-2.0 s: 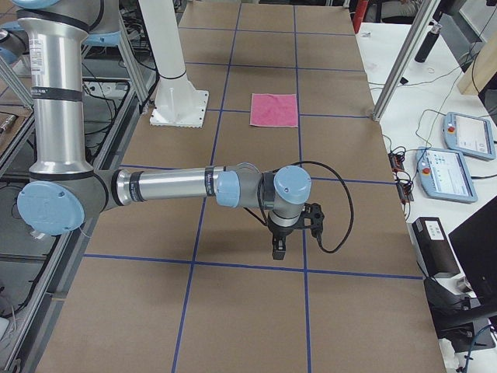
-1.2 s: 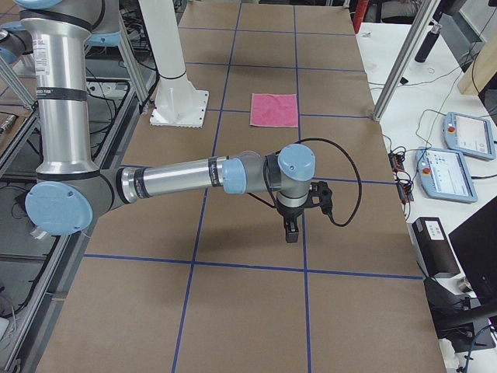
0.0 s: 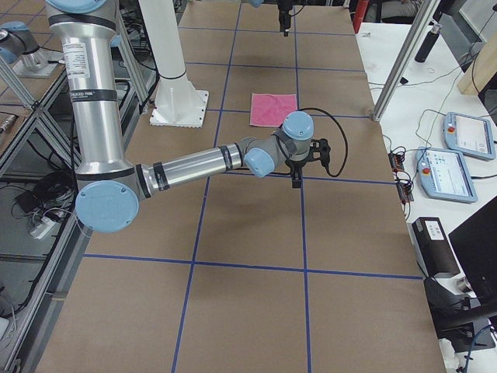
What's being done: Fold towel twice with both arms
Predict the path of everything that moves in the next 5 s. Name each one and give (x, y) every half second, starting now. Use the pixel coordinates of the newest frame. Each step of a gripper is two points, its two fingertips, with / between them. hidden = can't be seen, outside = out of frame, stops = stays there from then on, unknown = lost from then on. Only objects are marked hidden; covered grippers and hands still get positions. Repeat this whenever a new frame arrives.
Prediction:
robot's left gripper: (281, 30)/(285, 35) (270, 59)/(277, 62) (260, 77)/(267, 80) (255, 88)/(262, 91) (252, 90)/(258, 94) (250, 92)/(255, 96) (251, 94)/(254, 96) stops
robot's right gripper: (293, 162)/(295, 184) (286, 139)/(286, 159) (280, 123)/(278, 142) (276, 115)/(274, 135) (275, 114)/(274, 133) (275, 113)/(274, 133) (275, 113)/(274, 133) (275, 114)/(274, 133) (275, 114)/(273, 133) (270, 108)/(267, 126) (264, 104)/(261, 121)

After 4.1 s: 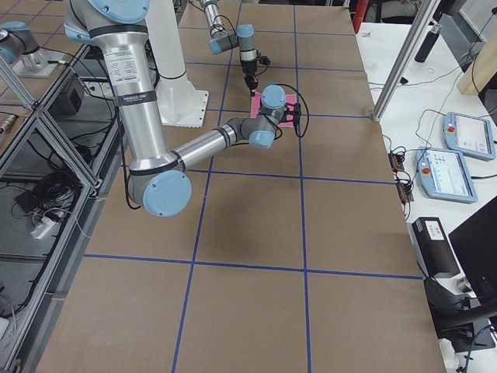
robot's right gripper: (275, 114)/(273, 133) (269, 107)/(266, 125) (264, 104)/(260, 121) (258, 107)/(255, 122) (255, 112)/(252, 125) (255, 113)/(252, 125) stops

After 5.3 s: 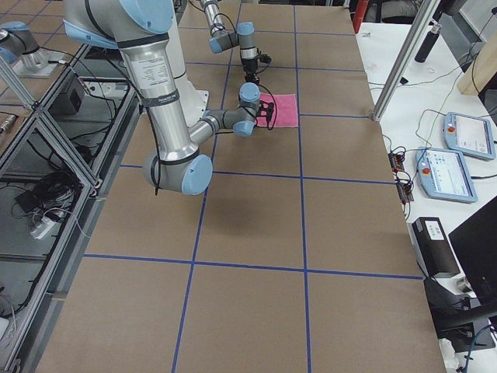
robot's left gripper: (253, 94)/(253, 94) (253, 94)/(253, 94) (255, 93)/(255, 93) (254, 89)/(254, 89) (257, 87)/(257, 87) (265, 88)/(265, 88) (273, 87)/(273, 87) (276, 88)/(276, 88) (279, 90)/(279, 90) (283, 90)/(283, 90) (284, 89)/(284, 89)
robot's right gripper: (253, 117)/(252, 124) (253, 120)/(253, 120) (253, 113)/(253, 113) (252, 103)/(252, 103) (254, 103)/(254, 103) (261, 106)/(261, 106) (270, 109)/(270, 109) (276, 112)/(276, 112) (278, 113)/(278, 113) (280, 115)/(280, 115) (284, 116)/(284, 116)

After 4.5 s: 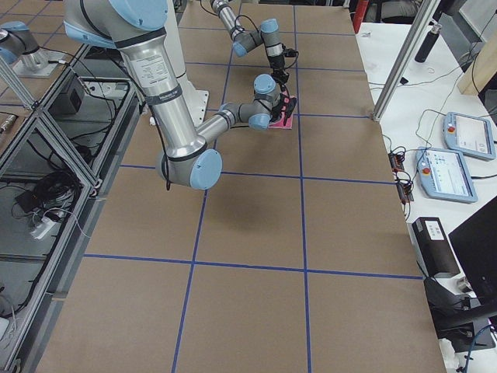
robot's left gripper: (283, 90)/(283, 90) (284, 89)/(284, 89) (284, 90)/(284, 90) (286, 93)/(286, 93) (286, 93)/(286, 93) (283, 91)/(291, 92) (290, 82)/(300, 83) (298, 67)/(309, 67) stops
robot's right gripper: (280, 114)/(280, 114) (284, 116)/(284, 116) (286, 114)/(286, 114) (287, 115)/(287, 115) (290, 110)/(286, 119) (292, 106)/(285, 122) (290, 105)/(283, 120) (283, 109)/(276, 124) (278, 112)/(272, 126) (275, 115)/(269, 129) (274, 118)/(270, 127)

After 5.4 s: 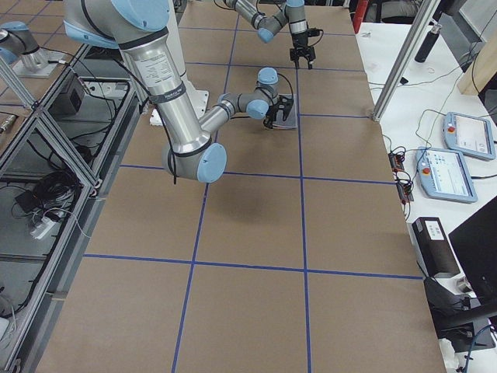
pink and grey towel: (284, 111) (285, 111) (285, 111) (283, 110) (265, 108) (255, 106) (250, 103) stops
robot's left gripper: (298, 68)/(309, 69) (297, 68)/(309, 69) (297, 69)/(309, 69) (297, 69)/(309, 69) (297, 68)/(309, 69) (296, 68)/(308, 69) (296, 68)/(307, 69) (296, 67)/(307, 68) (296, 66)/(308, 67) (289, 62)/(301, 62) (266, 72)/(277, 72)
robot's right gripper: (274, 119)/(270, 127) (274, 121)/(272, 124) (275, 122)/(275, 122) (271, 114)/(271, 114) (248, 101)/(248, 101) (232, 89)/(232, 89) (233, 84)/(233, 85) (239, 76)/(235, 83) (257, 64)/(249, 80) (279, 84)/(271, 100) (297, 105)/(289, 122)

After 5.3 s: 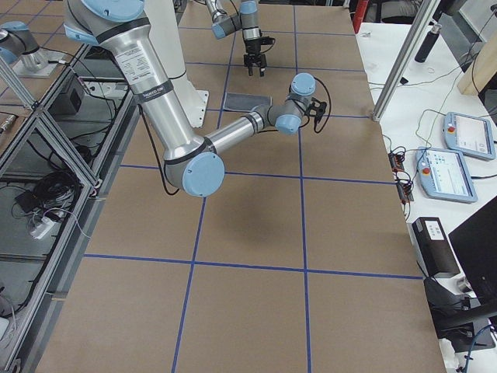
robot's left gripper: (250, 75)/(260, 76) (232, 80)/(238, 84) (228, 84)/(234, 89) (229, 86)/(234, 90) (228, 86)/(234, 89) (229, 89)/(234, 92) stops

